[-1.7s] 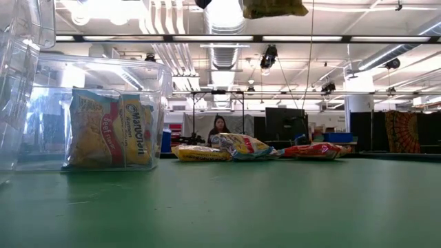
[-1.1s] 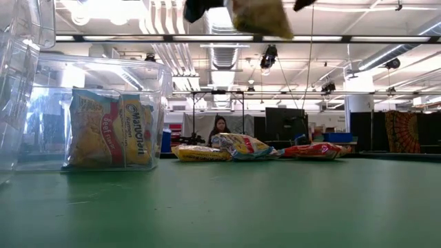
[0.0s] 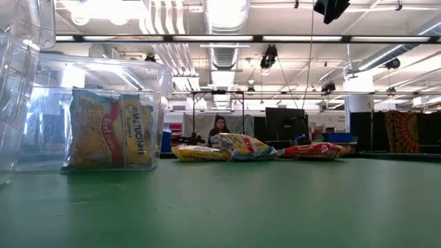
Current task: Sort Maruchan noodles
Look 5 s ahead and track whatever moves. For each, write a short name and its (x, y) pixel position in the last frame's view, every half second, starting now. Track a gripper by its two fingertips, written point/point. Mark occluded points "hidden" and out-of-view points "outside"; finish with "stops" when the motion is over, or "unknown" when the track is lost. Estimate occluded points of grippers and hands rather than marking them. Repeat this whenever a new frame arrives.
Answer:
robot's right gripper: (336, 9)/(326, 23) (329, 8)/(321, 22) (321, 26)/(319, 34) (320, 26)/(318, 34) (320, 26)/(318, 34) (320, 26)/(318, 34) (320, 26)/(318, 34) (320, 26)/(317, 34) (303, 20)/(302, 28) (288, 14)/(289, 22) (282, 15)/(284, 23)

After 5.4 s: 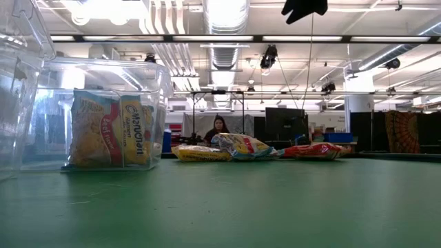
robot's right gripper: (283, 17)/(286, 25) (327, 29)/(329, 41) (412, 16)/(411, 37) outside outside outside outside outside outside outside (305, 134)/(301, 142)

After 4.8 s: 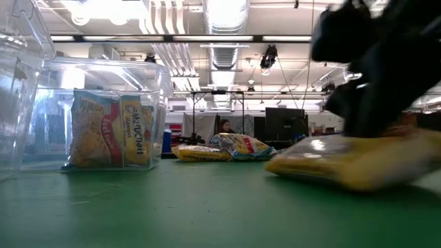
yellow ramen packet: (358, 161) (305, 156) (315, 156) (325, 156) (335, 156) (345, 157) (345, 160) (332, 156) (320, 152) (307, 148) (317, 149)
robot's left gripper: outside outside (213, 25)/outside (245, 87)/(283, 54) (259, 107)/(295, 77) (262, 116)/(298, 89) (269, 109)/(304, 81) (277, 117)/(311, 90) (269, 123)/(302, 100) (230, 130)/(262, 114) (248, 135)/(278, 119)
robot's right gripper: (363, 146)/(348, 155) (292, 82)/(288, 97) (309, 132)/(305, 135) (325, 159)/(321, 159) (357, 181)/(349, 179) (342, 131)/(338, 139) (378, 164)/(369, 168) (375, 206)/(366, 203) (383, 217)/(371, 212) (380, 218)/(366, 211) (381, 219)/(361, 210)

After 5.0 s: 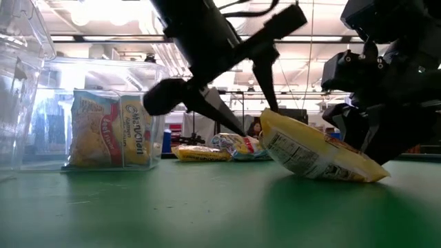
yellow ramen packet: (317, 149) (325, 150) (332, 139) (331, 138) (321, 121) (285, 59) hidden hidden hidden hidden hidden
robot's left gripper: (248, 135)/(278, 119) (275, 156)/(306, 138) (300, 143)/(331, 120) (309, 138)/(326, 126) (309, 117)/(327, 104) (262, 53)/(277, 39) outside outside outside outside outside
robot's right gripper: (381, 219)/(361, 210) (376, 218)/(357, 208) (372, 216)/(354, 207) (371, 167)/(356, 167) (375, 85)/(362, 101) outside/(433, 97) outside/(428, 118) outside/(423, 185) (434, 198)/(419, 203) (417, 162)/(403, 173) (417, 164)/(404, 175)

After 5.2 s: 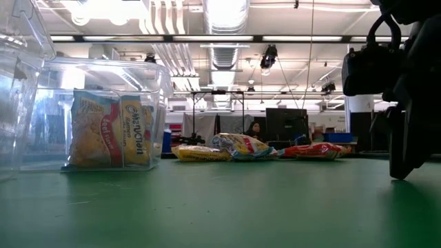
orange-red noodle packet: hidden hidden hidden hidden (357, 152) (321, 148) (321, 149) (314, 150) (312, 150) (312, 150) (306, 147)
robot's left gripper: outside outside outside outside outside outside outside (248, 25)/outside (274, 84)/(298, 62) (303, 118)/(325, 94) (293, 152)/(316, 131)
robot's right gripper: (418, 164)/(404, 175) outside outside outside (376, 143)/(374, 151) (332, 82)/(329, 100) (357, 115)/(351, 124) (324, 113)/(322, 117) (316, 109)/(315, 114) (324, 98)/(323, 103) (317, 86)/(319, 91)

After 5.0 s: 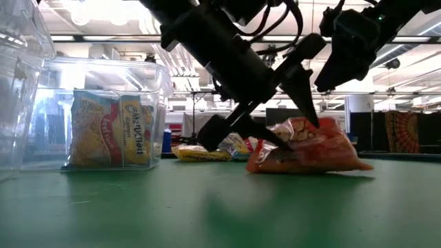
orange-red noodle packet: (306, 147) (301, 144) (298, 144) stops
robot's left gripper: (293, 152)/(316, 131) (281, 164)/(307, 144) (272, 171)/(299, 152) (270, 172)/(297, 154) (270, 172)/(297, 154) (270, 172)/(297, 154) (268, 170)/(294, 153) (272, 166)/(297, 148) (274, 165)/(299, 147) (275, 165)/(300, 147) (286, 119)/(310, 96)
robot's right gripper: (317, 86)/(319, 91) (317, 98)/(319, 107) (318, 98)/(317, 115) (314, 115)/(314, 131) (311, 89)/(307, 113) (305, 115)/(304, 137) (313, 123)/(311, 145) (316, 124)/(313, 145) (316, 126)/(314, 144) (313, 127)/(313, 140) (311, 127)/(311, 137)

